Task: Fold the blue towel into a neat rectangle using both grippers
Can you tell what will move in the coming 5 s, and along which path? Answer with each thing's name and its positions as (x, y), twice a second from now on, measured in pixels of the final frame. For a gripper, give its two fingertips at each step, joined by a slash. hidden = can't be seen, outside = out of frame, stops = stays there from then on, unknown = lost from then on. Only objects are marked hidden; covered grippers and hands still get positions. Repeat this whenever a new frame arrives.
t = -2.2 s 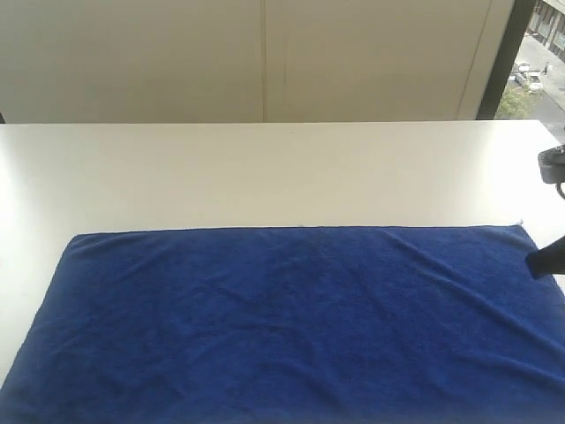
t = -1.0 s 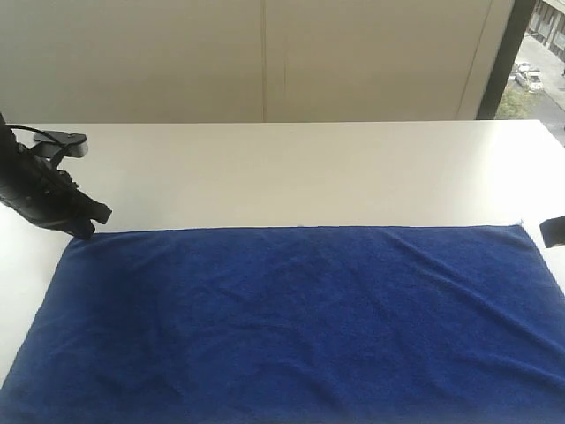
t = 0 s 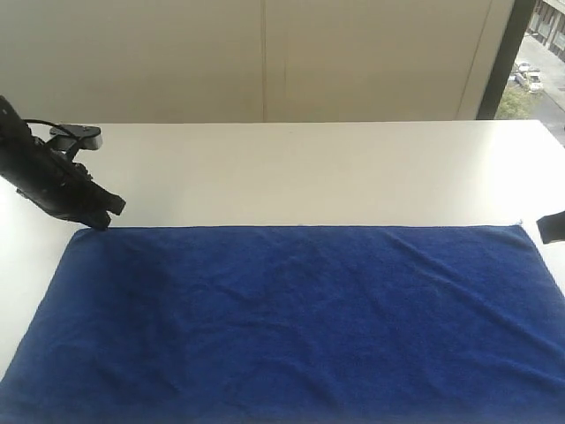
blue towel: (295, 327) (295, 327) (295, 327) (295, 327) (297, 327) (298, 327) (300, 326) (301, 326) (300, 325) (275, 324) (243, 324)
robot's left gripper: (110, 224)/(112, 224) (20, 88)/(24, 88) outside outside stops
robot's right gripper: outside outside (552, 287)/outside (545, 310)/outside (554, 308)/outside (547, 295)/outside (548, 309)/outside (555, 307)/outside (553, 290)/(562, 290) (480, 260)/(481, 260) (341, 214)/(342, 214)

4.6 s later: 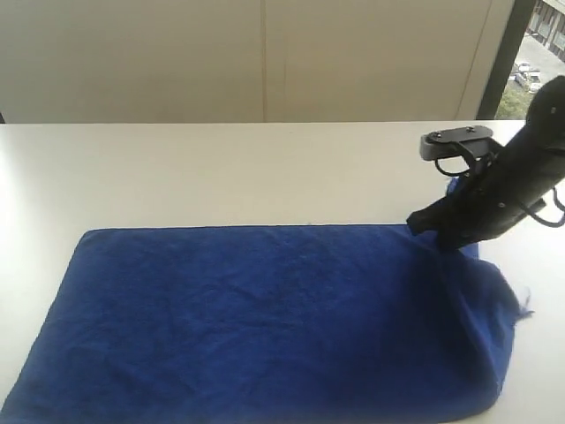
blue towel: (268, 323) (237, 325) (206, 326) (175, 328) (176, 328) (176, 329) (177, 329) (216, 315) (257, 302) stops
robot's left gripper: outside outside outside outside outside outside outside outside outside (20, 248)/(23, 249) (176, 218)/(177, 220)
robot's right gripper: (449, 249)/(450, 248) (319, 210)/(320, 210) (205, 214)/(207, 213) (109, 225)/(111, 224) (93, 262)/(124, 248) (187, 217)/(201, 205) (263, 264)/(263, 264) (313, 259)/(313, 259) (352, 258)/(352, 257) (359, 224)/(359, 224) (352, 244)/(353, 244)

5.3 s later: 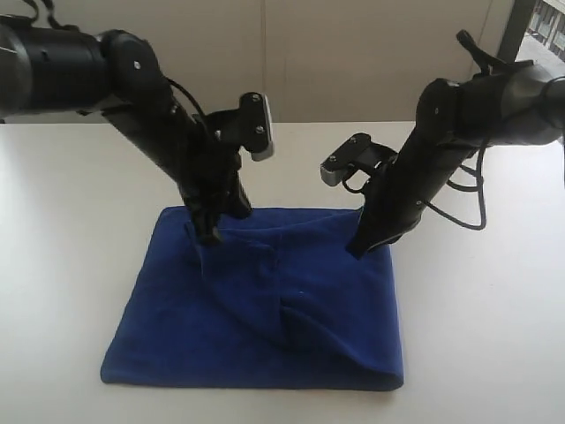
robot's left gripper: (244, 211)/(244, 214) (267, 230)/(267, 262) (251, 234)/(250, 263) (222, 250)/(221, 255) (178, 278)/(176, 285) (171, 255)/(153, 305) (221, 243)/(219, 293) (216, 271)/(214, 309) (184, 303)/(178, 340) (169, 313)/(169, 349) (166, 276)/(173, 313)
robot's right gripper: (364, 243)/(364, 243) (351, 264)/(351, 264) stops

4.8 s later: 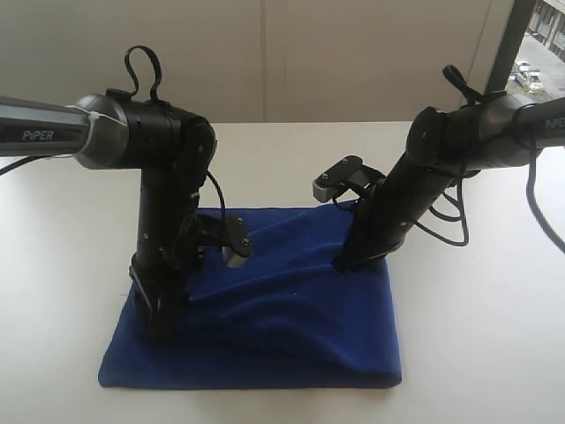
robot's left gripper: (160, 308)/(164, 344) (183, 257)/(196, 290) (202, 299)/(203, 302) (193, 298)/(194, 301) (171, 339)/(172, 342) (153, 338)/(155, 341) (173, 309)/(174, 312) (157, 295)/(162, 329) (162, 288)/(162, 324) (167, 300)/(165, 336) (157, 319)/(154, 344)
robot's right gripper: (346, 265)/(346, 265) (346, 265)/(346, 265) (346, 264)/(346, 264) (346, 264)/(346, 264) (346, 263)/(346, 263) (346, 263)/(346, 263) (352, 216)/(352, 216) (359, 176)/(359, 176) (356, 210)/(356, 210) stops

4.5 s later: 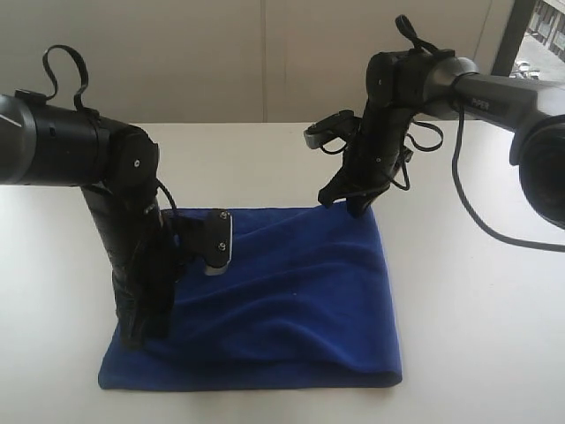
blue towel: (259, 301) (257, 302) (255, 303) (245, 308) (241, 310) (241, 310) (241, 310) (241, 310) (237, 312) (232, 314) (221, 321)
robot's left gripper: (167, 300)/(165, 336) (157, 319)/(154, 344) (143, 326)/(142, 330) (113, 359)/(112, 364) (117, 345)/(111, 372) (131, 338)/(126, 379) (121, 355)/(114, 395) (108, 368)/(103, 392) (89, 383)/(88, 386) (75, 365)/(75, 369) (73, 393)/(73, 396)
robot's right gripper: (354, 211)/(354, 211) (353, 212)/(353, 212) (352, 212)/(353, 212) (349, 212)/(349, 212) (347, 213)/(347, 213) (345, 213)/(345, 213) (343, 213)/(343, 213) stops

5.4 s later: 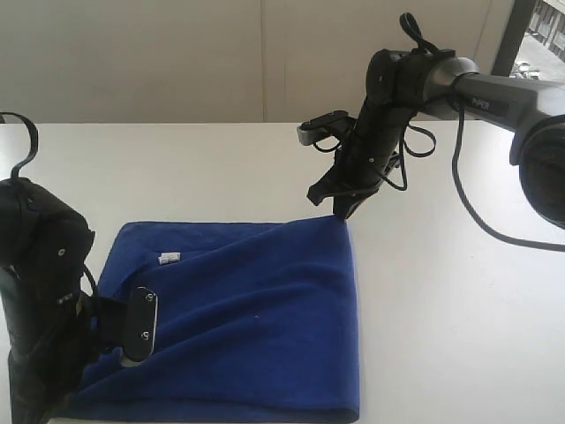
robot's left gripper: (60, 404)/(59, 408) (55, 310)/(61, 357) (104, 235)/(131, 265) (104, 254)/(135, 267) (136, 242)/(166, 253) (148, 249)/(176, 260) (153, 254)/(168, 260) (158, 256)/(162, 258) (157, 231)/(161, 233) (140, 221)/(144, 223) (134, 208)/(138, 209)
robot's right gripper: (339, 213)/(339, 213) (342, 160)/(342, 160) (355, 201)/(355, 201) (342, 337)/(342, 337) (322, 353)/(323, 353) (322, 356)/(322, 356) (339, 389)/(339, 389) (337, 387)/(337, 387) (337, 387)/(337, 387) (331, 365)/(331, 365) (331, 361)/(331, 361)

